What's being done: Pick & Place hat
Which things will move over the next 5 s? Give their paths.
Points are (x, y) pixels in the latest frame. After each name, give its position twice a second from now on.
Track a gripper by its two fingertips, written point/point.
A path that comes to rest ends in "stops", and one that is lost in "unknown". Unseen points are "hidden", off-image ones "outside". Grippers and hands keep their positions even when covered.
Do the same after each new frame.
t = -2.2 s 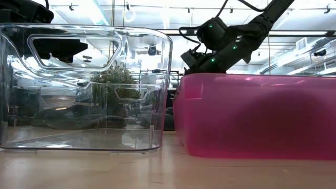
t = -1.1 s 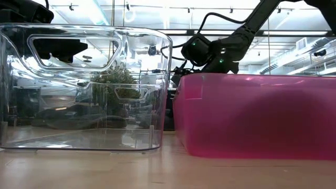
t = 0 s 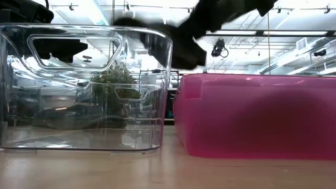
grey stitched cap: (152, 45) (134, 51) (117, 57) (111, 68) (109, 100) stops
clear plastic bin: (84, 88) (84, 88) (84, 88) (90, 88) stops
right gripper: (146, 38)/(150, 41) (135, 43)/(139, 46) (123, 47)/(128, 51) (131, 56)/(142, 59) (141, 65)/(153, 68) (148, 41)/(161, 44) (155, 16)/(168, 19) outside (216, 17)/(222, 5) (227, 15)/(235, 4) (245, 12)/(256, 3)

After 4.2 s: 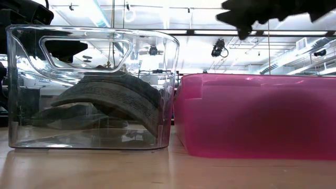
left gripper: (87, 46)/(71, 61) (87, 46)/(71, 61) (87, 46)/(71, 61) (87, 46)/(71, 61) (87, 46)/(71, 61) (87, 46)/(71, 61) (87, 46)/(71, 60) (86, 41)/(71, 49) (80, 22)/(68, 5) outside outside
right gripper: (216, 17)/(222, 5) (234, 14)/(243, 4) (252, 11)/(265, 2) (270, 7)/(286, 1) (269, 29)/(283, 22) (268, 51)/(279, 43) (268, 60)/(278, 51) stops

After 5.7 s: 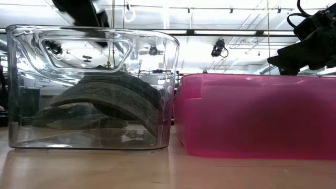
grey stitched cap: (109, 100) (106, 106) (103, 112) (101, 115) stops
left gripper: (98, 41)/(106, 45) (94, 62)/(102, 64) (91, 83)/(99, 83) (75, 72)/(89, 70) (40, 13)/(71, 7) outside outside outside outside outside outside

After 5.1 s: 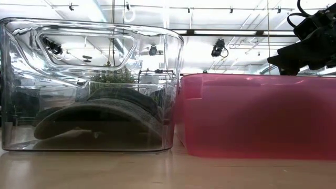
dark grey stitched cap: hidden hidden hidden hidden hidden hidden hidden hidden hidden (30, 1) (92, 4)

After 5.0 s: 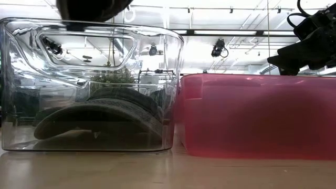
dark grey stitched cap: (92, 4) (105, 18) (106, 40) (105, 63) (105, 89) stops
left gripper: outside outside outside (88, 43)/(94, 44) (84, 40)/(97, 42) (80, 45)/(93, 44) (92, 30)/(101, 29) (103, 16)/(109, 14) (96, 22)/(95, 13) (70, 52)/(66, 38) (66, 72)/(74, 65)

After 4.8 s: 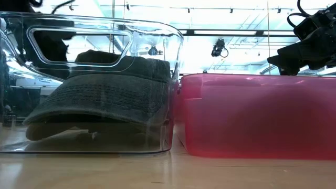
dark grey stitched cap: (105, 89) (105, 89) (105, 89) (105, 89) (107, 89) (110, 89) (110, 89) (110, 89) (110, 89) (110, 90) (102, 96)
black cap: hidden hidden hidden hidden hidden hidden hidden hidden (123, 18) (116, 24) (119, 56)
left gripper: (63, 66)/(67, 58) (71, 81)/(84, 76) (68, 94)/(89, 89) (68, 102)/(89, 100) (74, 111)/(89, 109) (78, 113)/(84, 112) (91, 74)/(98, 74) (105, 36)/(111, 36) (112, 4)/(118, 4) (99, 9)/(106, 9) (93, 48)/(102, 47)

